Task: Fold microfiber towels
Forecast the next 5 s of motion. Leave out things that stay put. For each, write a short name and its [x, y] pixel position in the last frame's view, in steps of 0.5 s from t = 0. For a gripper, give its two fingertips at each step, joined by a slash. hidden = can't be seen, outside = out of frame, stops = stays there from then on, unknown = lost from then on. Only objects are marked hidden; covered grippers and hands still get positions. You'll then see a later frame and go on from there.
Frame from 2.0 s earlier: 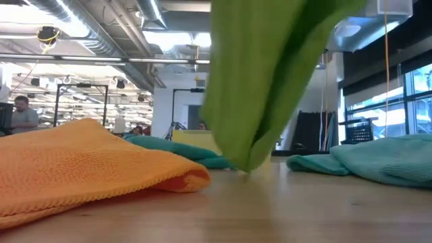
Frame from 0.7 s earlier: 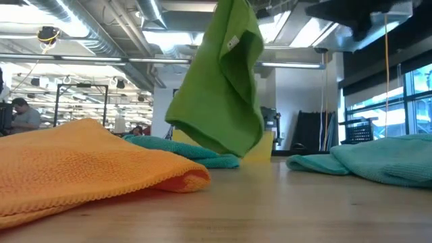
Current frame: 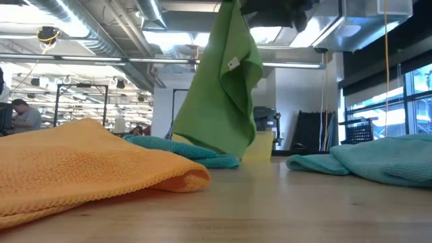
green microfiber towel: [221, 93] [225, 91] [242, 80] [263, 67] [249, 68] [240, 80] [271, 88] [350, 131] [344, 144] stops
orange microfiber towel: [78, 169] [78, 169] [78, 169] [78, 169] [78, 169] [78, 169] [78, 169] [75, 170] [58, 170] [35, 153] [35, 153]
dark teal microfiber towel: [177, 153] [177, 153] [177, 153] [177, 153] [177, 153] [177, 153] [177, 153] [176, 155] [167, 155] [149, 155] [149, 155]
robot's left gripper: outside outside [230, 9]/[230, 9] [225, 9]/[225, 9] outside [204, 11]/[204, 11] [198, 16]/[198, 16] [160, 96]/[160, 96] [107, 187]/[107, 187] [135, 73]/[135, 73] [176, 145]/[176, 145]
robot's right gripper: [240, 12]/[247, 25] [242, 50]/[248, 56] [275, 35]/[275, 35] [279, 10]/[279, 10] [271, 21]/[271, 21] [270, 30]/[270, 30] [310, 48]/[310, 48] [423, 68]/[423, 68] outside [427, 101]/[426, 101] [429, 101]/[427, 102]

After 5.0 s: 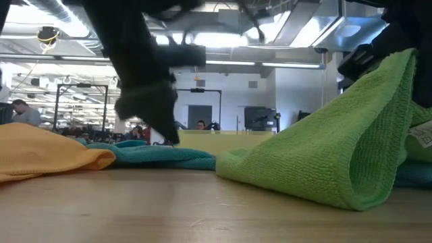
green microfiber towel: [344, 144] [342, 144] [338, 143] [332, 142] [331, 142] [332, 142] [334, 145] [336, 149] [336, 159] [331, 189] [326, 189]
robot's left gripper: [176, 145]/[176, 145] [98, 120]/[98, 120] [202, 42]/[202, 42] [253, 162]/[248, 169] [265, 160]/[254, 192] [276, 158]/[273, 185] [265, 162]/[265, 162] [180, 83]/[180, 83] [131, 87]/[131, 87] [198, 87]/[198, 87] [244, 170]/[244, 170]
robot's right gripper: [429, 101]/[427, 102] [428, 99]/[427, 100] [383, 100]/[382, 100] [356, 104]/[355, 105] [360, 104]/[359, 105] [362, 104]/[361, 105] [363, 105]/[362, 106] [371, 64]/[370, 65] outside outside outside

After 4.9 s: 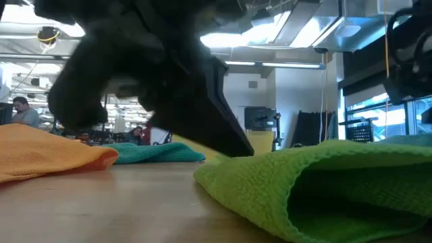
green microfiber towel: [331, 190] [309, 182] [280, 191] [280, 191] [280, 191] [280, 191] [280, 191] [280, 191] [283, 190] [294, 150] [307, 100]
light teal microfiber towel: [379, 160] [383, 151] [382, 146] [384, 145] stops
robot's left gripper: [250, 159]/[250, 159] [207, 184]/[207, 184] [196, 123]/[196, 123] [190, 108]/[190, 108] [162, 96]/[162, 96] [78, 39]/[70, 38] [159, 133]/[98, 155] [175, 173]/[131, 210] [192, 173]/[174, 189] [248, 74]/[248, 74] [267, 46]/[267, 46]
robot's right gripper: outside [424, 122]/[422, 122] [405, 122]/[402, 122] [414, 105]/[412, 105] [396, 51]/[377, 66] outside/[378, 4] outside/[379, 39] outside/[373, 43] outside/[372, 43] [431, 10]/[367, 42] [422, 28]/[367, 54]

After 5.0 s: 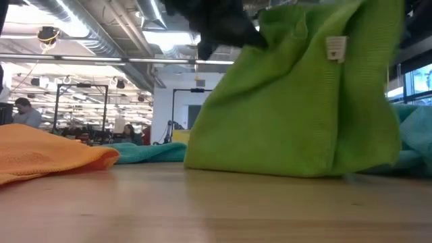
green microfiber towel: [307, 100] [283, 116] [275, 120] [272, 122] [269, 123] [266, 125] [275, 103] [286, 101] [273, 74] [263, 84] [253, 94]
robot's left gripper: [267, 46]/[267, 46] [259, 73]/[259, 73] [260, 72]/[260, 72] [259, 73]/[259, 73] [260, 73]/[260, 73] [260, 72]/[260, 72] [260, 39]/[260, 39] outside outside outside [280, 20]/[296, 23]
robot's right gripper: [422, 28]/[367, 54] outside/[414, 22] [362, 77]/[355, 99] [330, 47]/[331, 71] [277, 60]/[288, 79] [296, 97]/[298, 100] [310, 49]/[310, 50] [305, 22]/[305, 22] outside [272, 8]/[272, 8] [259, 16]/[259, 16]

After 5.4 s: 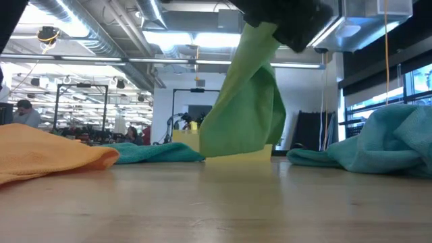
green microfiber towel: [245, 101] [243, 103] [246, 108] [248, 94] [250, 78] [261, 74] [250, 81] [306, 105] [352, 163] [340, 175] [337, 177]
robot's left gripper: [287, 19]/[306, 32] [254, 39]/[274, 52] [257, 32]/[268, 41] [241, 13]/[241, 13] outside outside [211, 5]/[211, 5] outside [196, 106]/[196, 106] [208, 141]/[209, 147] [186, 158]/[191, 163]
robot's right gripper: [256, 17]/[256, 18] [255, 16]/[255, 16] [269, 20]/[269, 20] [282, 22]/[282, 22] [301, 10]/[301, 10] [306, 6]/[306, 6] [295, 24]/[295, 24] [356, 7]/[355, 7] outside outside outside

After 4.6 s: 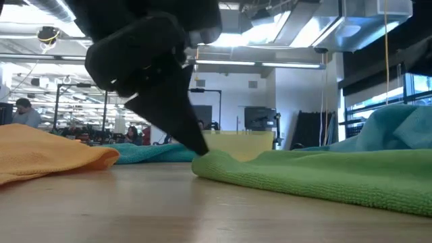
green microfiber towel: [337, 177] [337, 177] [337, 177] [333, 178] [321, 181] [304, 185] [304, 185] [294, 187] [290, 186] [290, 183] [290, 181]
robot's left gripper: [200, 149]/[203, 154] [182, 169]/[186, 176] [207, 114]/[207, 105] [227, 167]/[232, 167] [156, 179]/[152, 186] [191, 74]/[188, 66] [227, 179]/[227, 181] [208, 204]/[200, 209] [225, 165]/[218, 161] [306, 52]/[312, 37] outside
robot's right gripper: outside outside outside outside outside outside/[401, 115] outside/[412, 158] outside/[409, 184] outside/[413, 184] [428, 152]/[391, 147] [413, 126]/[382, 125]

